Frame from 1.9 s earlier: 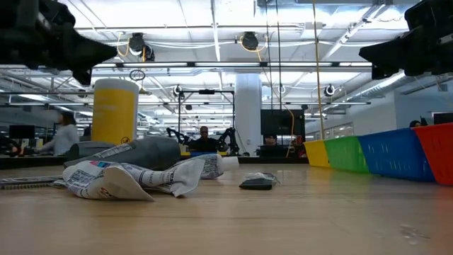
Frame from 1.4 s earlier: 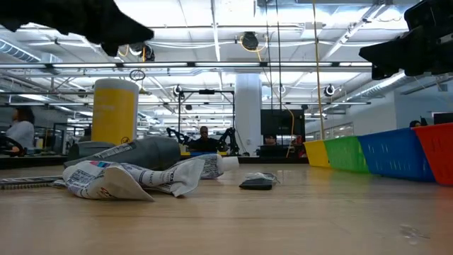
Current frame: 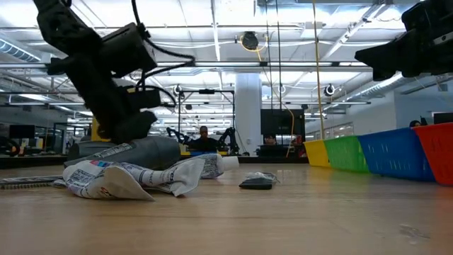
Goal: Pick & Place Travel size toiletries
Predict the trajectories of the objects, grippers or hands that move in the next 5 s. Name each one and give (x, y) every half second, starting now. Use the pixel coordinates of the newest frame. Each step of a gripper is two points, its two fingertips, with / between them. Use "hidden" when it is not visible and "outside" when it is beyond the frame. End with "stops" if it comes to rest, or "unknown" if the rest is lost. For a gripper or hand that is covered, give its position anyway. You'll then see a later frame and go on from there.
dark tube with blue cap: hidden (206, 118) (252, 102) (263, 103) (268, 103) (294, 102) (328, 109) (333, 123) hidden hidden hidden
robot's left gripper: (149, 164)/(153, 165) (224, 104)/(225, 102) (271, 109)/(272, 108) (275, 102)/(276, 101) (273, 103)/(275, 103) (241, 80)/(250, 80) (232, 91)/(243, 89) (235, 96)/(242, 88) (234, 98)/(242, 89) (186, 98)/(191, 98) (155, 121)/(164, 131)
robot's right gripper: (355, 83)/(355, 83) (348, 78)/(346, 79) (310, 92)/(305, 97) (273, 98)/(268, 99) (273, 103)/(271, 104) (295, 96)/(295, 96) (341, 111)/(343, 111) (334, 136)/(335, 136) (336, 131)/(342, 127) (284, 91)/(284, 93) (226, 133)/(224, 132)

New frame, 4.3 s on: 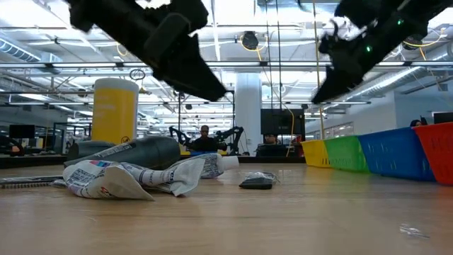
small white tube with white cap: (205, 166) (205, 166) (205, 166) (206, 166) (277, 110) (364, 119) hidden hidden hidden hidden hidden
black comb in plastic wrapper: (258, 181) (258, 181) (258, 181) (258, 181) (258, 181) (258, 181) (258, 181) (258, 181) (258, 181) (252, 177) (249, 175)
robot's left gripper: (218, 99)/(224, 95) (154, 97)/(162, 106) (167, 131)/(178, 138) (168, 132)/(181, 137) (168, 132)/(182, 137) (172, 132)/(185, 135) (176, 128)/(189, 131) (176, 128)/(189, 131) (201, 114)/(208, 103) (210, 90)/(196, 69) (229, 98)/(214, 83)
robot's right gripper: (305, 105)/(308, 107) (259, 103)/(253, 104) (204, 174)/(205, 167) (213, 181)/(213, 179) (288, 116)/(286, 115) (376, 122)/(374, 121) (383, 149)/(380, 147) (338, 130)/(337, 129) (277, 107)/(271, 111) (254, 183)/(253, 182) (252, 140)/(254, 140)

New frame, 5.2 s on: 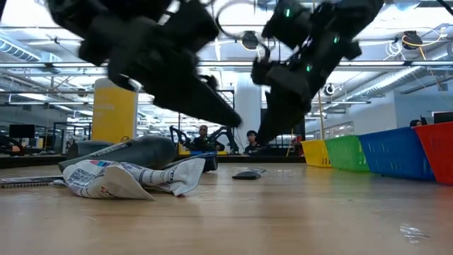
black comb in plastic wrapper: (248, 174) (248, 174) (248, 174) (250, 174) (253, 175) (260, 175) (263, 174) (264, 174) (266, 174) (267, 174) (260, 168)
gray bottle with label: (122, 157) (122, 157) (122, 157) (122, 157) (122, 157) (122, 157) (122, 157) (117, 158) (112, 159) (107, 159) (105, 159)
robot's left gripper: (244, 128)/(239, 126) (242, 181)/(241, 181) (237, 185)/(237, 185) (236, 185)/(236, 185) (234, 187)/(234, 187) (234, 187)/(234, 188) (235, 186)/(235, 187) (224, 189)/(224, 190) (205, 168)/(205, 169) (205, 161)/(205, 161) (201, 137)/(202, 137)
robot's right gripper: (254, 151)/(258, 154) (253, 153)/(260, 163) (252, 169)/(258, 181) (257, 168)/(261, 184) (271, 170)/(275, 188) (282, 169)/(287, 183) (275, 152)/(279, 171) (278, 133)/(273, 143) (273, 177)/(257, 172) (266, 200)/(259, 195) (242, 172)/(242, 172)

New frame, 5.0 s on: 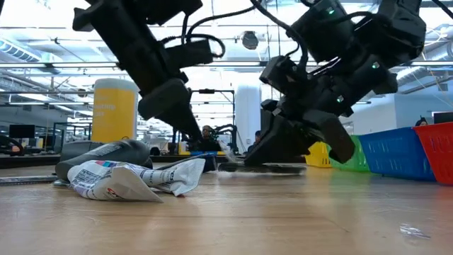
black comb in plastic wrapper: (260, 168) (258, 154) (260, 154) (311, 85) (418, 95) hidden hidden hidden hidden hidden hidden
dark navy tube: (188, 164) (188, 164) (188, 164) (188, 164) (188, 164) (188, 164) (188, 164) (188, 164) (188, 164) (188, 164) (212, 141)
robot's left gripper: (201, 137)/(202, 137) (219, 129)/(218, 130) (209, 111)/(207, 125) (187, 62)/(191, 72) (196, 95)/(200, 109) (199, 96)/(202, 109) (208, 93)/(215, 103) (174, 93)/(175, 103) (172, 132)/(179, 138) (168, 139)/(175, 143) (160, 131)/(167, 137)
robot's right gripper: (242, 172)/(242, 172) (239, 153)/(239, 153) (244, 150)/(244, 150) (298, 55)/(298, 55) (404, 122)/(404, 122) (395, 150)/(393, 149) (364, 87)/(356, 93) (270, 57)/(266, 63) (213, 120)/(218, 123) (188, 170)/(198, 167) (200, 170)/(203, 168)

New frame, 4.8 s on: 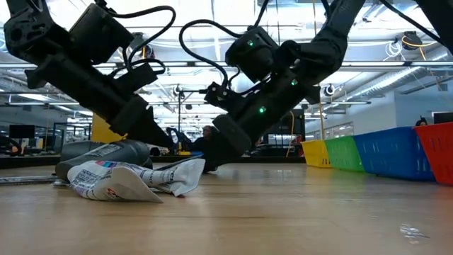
dark navy tube: (188, 164) (246, 106) hidden hidden hidden hidden hidden hidden hidden hidden hidden
red plastic basket: (439, 153) (439, 153) (438, 153) (436, 153) (434, 153) (431, 152) (431, 152) (431, 152) (431, 152) (430, 150) (430, 148)
robot's left gripper: (166, 142)/(173, 146) (147, 110)/(155, 114) (152, 96)/(160, 94) (164, 60)/(178, 58) (162, 63)/(177, 60) (163, 64)/(177, 65) (160, 77)/(174, 79) (156, 89)/(171, 89) (156, 89)/(170, 90) (154, 93)/(169, 93) (157, 93)/(171, 93)
robot's right gripper: (194, 177)/(200, 174) (231, 125)/(232, 126) (443, 15)/(425, 37) outside outside outside outside outside outside outside outside

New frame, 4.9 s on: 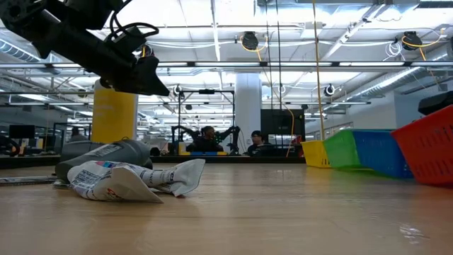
dark navy tube: hidden hidden (335, 78) (339, 112) (341, 132) hidden hidden hidden hidden hidden hidden
plain dark gray bottle: (99, 156) (99, 156) (99, 156) (99, 156) (99, 156) (99, 156) (98, 156) (97, 157) (105, 158) (112, 159) (112, 159)
robot's left gripper: (155, 93)/(169, 93) (157, 93)/(171, 92) (160, 87)/(174, 85) (160, 87)/(174, 86) (156, 90)/(170, 92) (166, 93)/(178, 91) (172, 97)/(181, 86) (126, 132)/(116, 130) (105, 143)/(90, 145) (116, 143)/(103, 147) (114, 162)/(97, 167)
robot's right gripper: outside outside (330, 99)/(329, 99) (336, 143)/(335, 142) (345, 155)/(343, 153) (328, 130)/(330, 124) (279, 87)/(279, 92) (271, 135)/(270, 136) (267, 137)/(266, 137) (265, 131)/(264, 131) (265, 131)/(264, 131)

